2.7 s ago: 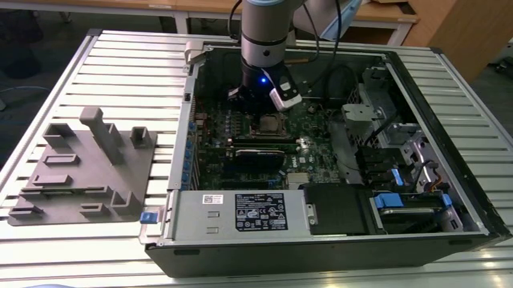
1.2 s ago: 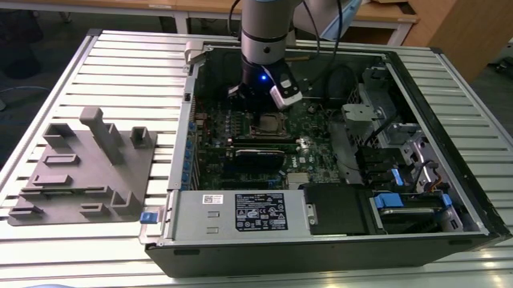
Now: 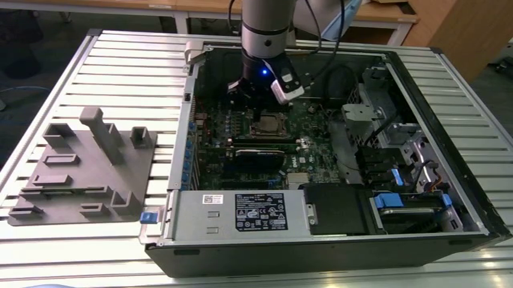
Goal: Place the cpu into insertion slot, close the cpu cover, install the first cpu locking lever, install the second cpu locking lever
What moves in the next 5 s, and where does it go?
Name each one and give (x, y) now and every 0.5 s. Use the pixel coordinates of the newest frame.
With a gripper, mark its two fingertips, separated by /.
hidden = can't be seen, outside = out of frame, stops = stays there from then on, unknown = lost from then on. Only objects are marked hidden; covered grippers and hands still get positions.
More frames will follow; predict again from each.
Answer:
gripper: (258, 124)/(258, 124) (261, 124)/(261, 124) (263, 124)/(262, 124) (265, 124)/(265, 124) (269, 124)/(268, 124) stops

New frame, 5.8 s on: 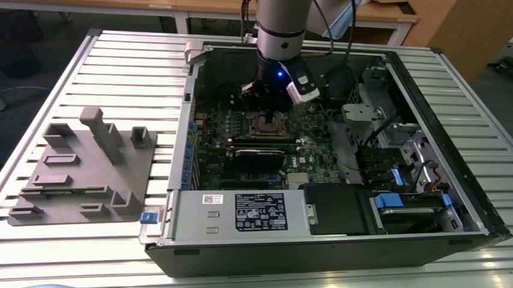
gripper: (269, 125)/(269, 125) (270, 124)/(269, 124) (270, 121)/(270, 121) (270, 120)/(270, 120) (270, 120)/(270, 120) (266, 120)/(266, 120) (262, 120)/(261, 120) (258, 120)/(257, 120) (256, 119)/(256, 119) stops

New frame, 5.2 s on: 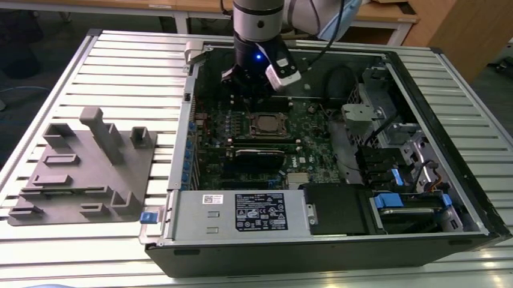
gripper: (254, 115)/(254, 115) (248, 115)/(247, 115) (244, 115)/(244, 115) (245, 113)/(245, 113) (245, 113)/(245, 113) (245, 109)/(245, 109) (243, 109)/(243, 109) (240, 109)/(239, 109) (240, 106)/(239, 106) (237, 106)/(237, 106) (236, 103)/(235, 103)

